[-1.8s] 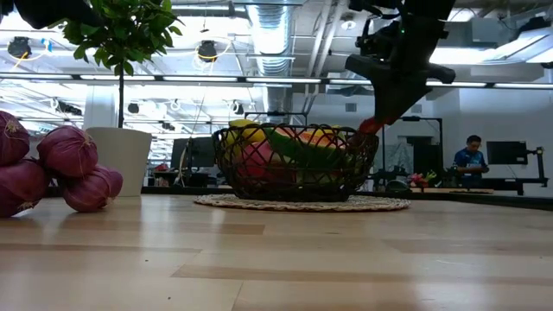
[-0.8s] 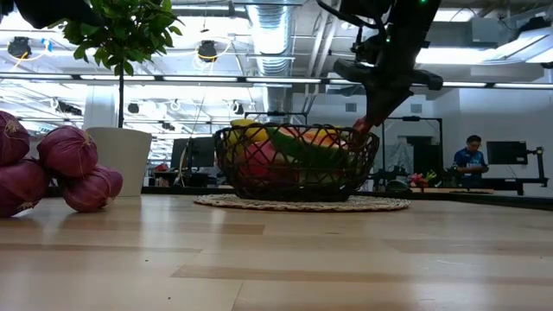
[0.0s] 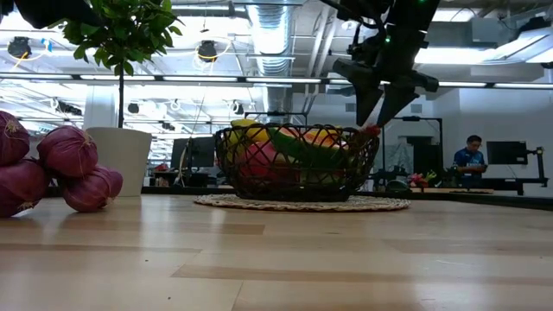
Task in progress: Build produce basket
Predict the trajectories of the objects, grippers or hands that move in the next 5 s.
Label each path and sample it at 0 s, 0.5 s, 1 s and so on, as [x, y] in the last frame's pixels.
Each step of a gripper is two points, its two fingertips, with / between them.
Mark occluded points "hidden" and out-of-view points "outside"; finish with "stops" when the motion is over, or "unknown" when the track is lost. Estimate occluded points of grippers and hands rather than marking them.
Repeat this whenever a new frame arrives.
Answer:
red chili pepper: [359, 141] [359, 141] [359, 141] [359, 142] [355, 146] [352, 150] stops
bunch of red onions: [41, 168] [41, 168] [41, 168] [41, 168] [41, 168] [41, 168] [41, 167] [41, 167] [40, 167] [46, 165] [57, 139]
robot's left gripper: [100, 24]/outside [99, 24]/outside [99, 24]/outside [99, 24]/outside [99, 24]/outside [89, 26]/outside [83, 47]/[81, 21] [75, 50]/[74, 24] stops
robot's right gripper: [357, 124]/[377, 125] [366, 111]/[369, 111] [375, 120]/[376, 120] [377, 122]/[377, 121] [369, 134]/[369, 134] [318, 80]/[321, 81] [189, 48]/[208, 61] [42, 64]/[80, 73] [51, 143]/[82, 138] [65, 152]/[91, 147] [92, 123]/[114, 125]

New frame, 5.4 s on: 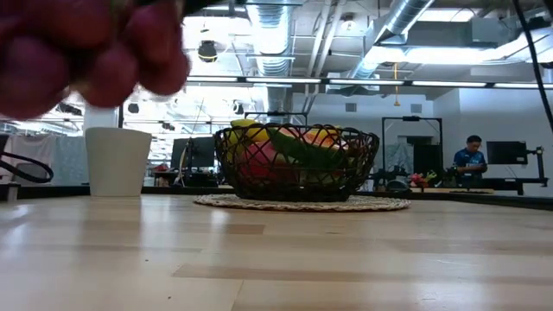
bunch of red onions: [76, 48] hidden hidden hidden [215, 2] [274, 5] [307, 10] [327, 4] [337, 49] [320, 71] [302, 92]
robot's left gripper: [76, 49]/[74, 22] [80, 48]/[79, 21] [83, 47]/[81, 21] [84, 47]/[83, 21] [84, 47]/[83, 21] [88, 46]/[88, 21] stops
robot's right gripper: outside/[149, 22] outside outside outside outside outside outside outside [356, 21]/[374, 24] [323, 47]/[340, 52] [316, 76]/[332, 82]

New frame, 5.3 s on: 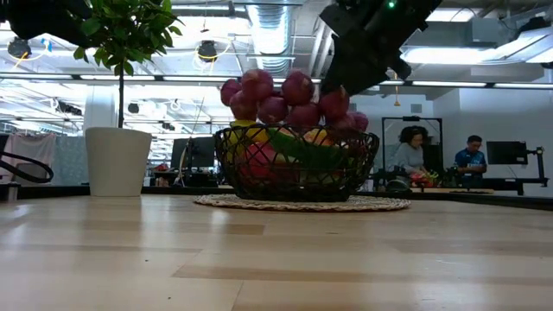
bunch of red onions: [292, 105] [302, 110] [291, 112] [291, 112] [289, 111] [288, 111] [289, 112] [295, 116] [295, 119] [297, 107] [301, 111]
robot's right gripper: [320, 90]/[335, 95] [334, 107]/[346, 107] [341, 115]/[347, 111] [350, 123]/[353, 118] [340, 104]/[344, 100] [288, 21]/[297, 30] [235, 77]/[248, 76] [250, 103]/[263, 100] [251, 118]/[263, 115] [250, 102]/[262, 101] [254, 103]/[266, 103]

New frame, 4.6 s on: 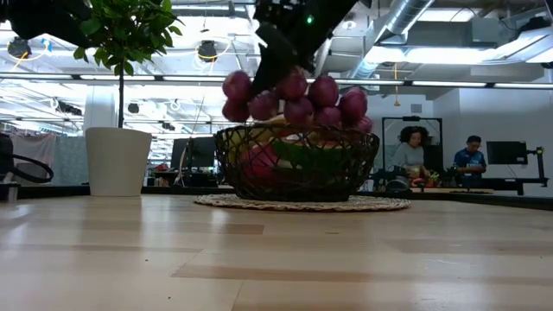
bunch of red onions: [297, 105] [300, 112] [297, 116] stops
robot's left gripper: [90, 46]/[89, 22] [90, 46]/[89, 22] [91, 46]/[90, 22] [94, 45]/[93, 21] [112, 33]/[112, 12] [111, 2]/outside [82, 15]/outside outside outside outside outside
robot's right gripper: [250, 94]/[262, 95] [256, 106]/[267, 106] [251, 104]/[267, 103] [278, 13]/[292, 27] outside outside/[385, 22] outside/[405, 33] [442, 14]/[419, 55] outside/[439, 11] [440, 41]/[427, 74] [437, 60]/[426, 89]

